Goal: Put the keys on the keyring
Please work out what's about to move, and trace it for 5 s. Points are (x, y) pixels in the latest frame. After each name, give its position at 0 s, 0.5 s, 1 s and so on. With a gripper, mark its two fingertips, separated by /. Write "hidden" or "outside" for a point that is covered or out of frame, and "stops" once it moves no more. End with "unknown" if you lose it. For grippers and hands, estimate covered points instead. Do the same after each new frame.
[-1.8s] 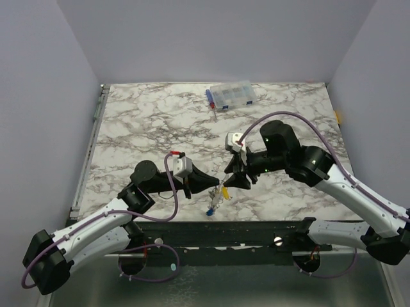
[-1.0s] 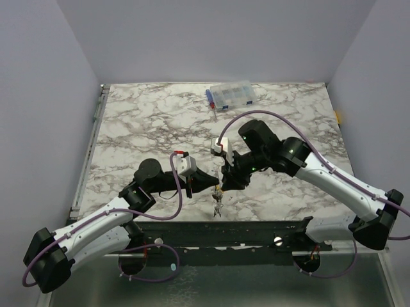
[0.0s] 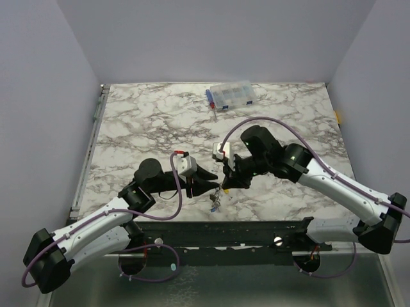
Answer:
large metal keyring with tagged keys: (217, 194) (227, 199) (224, 196) (223, 198) (226, 199) (224, 195) (224, 198) (223, 196) (223, 197) (224, 195) (222, 192)
robot's left gripper: (218, 177)/(219, 184) (214, 170)/(217, 185) (218, 178)/(219, 190) (219, 179)/(220, 190) (222, 184)/(222, 195) (224, 189)/(223, 204) (224, 188)/(223, 203) (225, 191)/(224, 198) (224, 192)/(224, 193) (223, 188)/(223, 188) (222, 186)/(222, 187)
robot's right gripper: (223, 186)/(223, 186) (230, 190)/(230, 190) (228, 190)/(228, 190) (226, 190)/(226, 189) (229, 196)/(229, 195) (228, 193)/(228, 193) (227, 192)/(227, 191) (225, 192)/(225, 191) (226, 190)/(226, 190) (226, 189)/(226, 188) (226, 195)/(225, 183)

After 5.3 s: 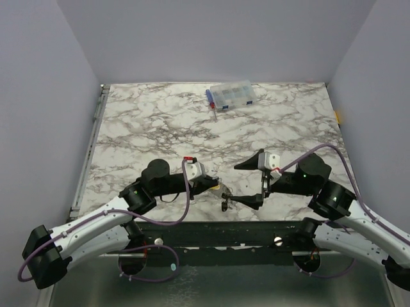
large metal keyring with tagged keys: (220, 190) (222, 170) (227, 155) hidden hidden hidden hidden hidden (188, 167) stops
robot's left gripper: (218, 182)/(218, 183) (219, 163)/(219, 164) (222, 127)/(223, 128) (207, 94)/(208, 94) (197, 170)/(197, 171) (196, 180)/(196, 180) (192, 190)/(194, 190) (187, 192)/(203, 193) (173, 148)/(196, 155) (130, 139)/(156, 137) (121, 140)/(147, 135)
robot's right gripper: (231, 197)/(234, 168) (237, 193)/(245, 167) (245, 180)/(259, 162) (252, 172)/(270, 162) (252, 177)/(269, 169) (251, 179)/(268, 172) (249, 180)/(266, 173) (248, 180)/(265, 173) (256, 166)/(276, 161) (306, 155)/(324, 162) (319, 155)/(337, 165)

